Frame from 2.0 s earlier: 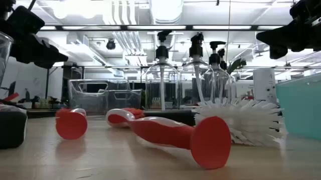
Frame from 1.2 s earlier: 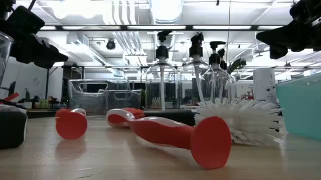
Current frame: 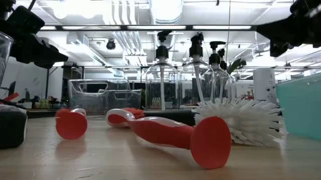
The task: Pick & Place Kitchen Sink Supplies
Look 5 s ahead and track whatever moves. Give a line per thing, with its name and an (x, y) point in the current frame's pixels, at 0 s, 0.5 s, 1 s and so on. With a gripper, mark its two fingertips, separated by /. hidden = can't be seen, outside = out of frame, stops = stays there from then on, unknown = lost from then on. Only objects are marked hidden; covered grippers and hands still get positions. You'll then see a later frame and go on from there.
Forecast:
clear pump bottle: (222, 84) (222, 84) (222, 84) (222, 84) (222, 84) (222, 84) (224, 84) (226, 81) (247, 72) (269, 54) (305, 36)
robot's right gripper: (256, 28)/(256, 28) (250, 19)/(250, 24) (223, 20)/(232, 31) (206, 41)/(219, 46) (211, 54)/(223, 57) (215, 55)/(225, 58) (217, 56)/(223, 57) (218, 54)/(222, 55) (237, 39)/(241, 41) (259, 16)/(262, 20) outside

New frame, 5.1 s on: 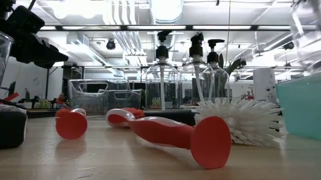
robot's right gripper: outside outside outside outside outside outside outside outside (209, 12)/(212, 21) (210, 30)/(212, 37) (211, 40)/(213, 46)

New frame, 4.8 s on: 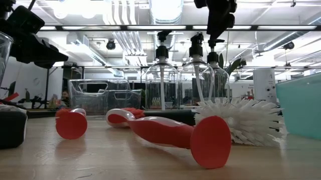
clear pump bottle: (214, 81) (214, 81) (214, 81) (222, 75) (233, 49) (270, 19) (294, 27) (318, 34) hidden hidden hidden
robot's right gripper: (209, 35)/(211, 42) (210, 45)/(212, 50) (210, 47)/(211, 49) (218, 43)/(219, 45) (230, 11)/(231, 14) outside outside outside outside outside outside

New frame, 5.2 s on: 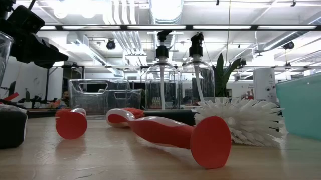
clear pump bottle: (197, 80) (197, 80) (197, 80) (197, 80) (197, 80) (197, 80) (197, 80) (197, 80) (198, 79) (202, 73) (219, 49)
robot's right gripper: outside outside outside outside outside/(234, 10) (197, 25)/(206, 33) (187, 36)/(198, 43) (188, 41)/(198, 48) (191, 44)/(195, 47) (192, 40)/(196, 42) (209, 12)/(211, 16)

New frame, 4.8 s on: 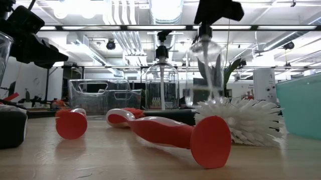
clear pump bottle: (205, 65) (241, 24) (298, 12) (316, 31) hidden hidden hidden hidden hidden hidden hidden
robot's right gripper: (198, 24)/(201, 28) outside outside outside outside outside outside outside outside/(207, 6) (168, 8)/(176, 21) (157, 24)/(165, 35)

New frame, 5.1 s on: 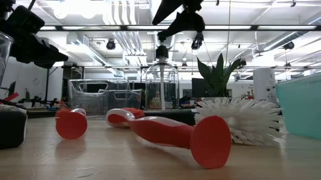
clear pump bottle: (162, 79) (162, 79) (162, 79) (179, 63) (218, 28) (269, 12) (302, 24) (311, 43) (315, 57) (317, 67) (317, 68)
robot's right gripper: (156, 25)/(165, 36) (154, 32)/(163, 41) (157, 35)/(160, 39) (163, 19)/(166, 23) outside outside outside outside outside outside outside

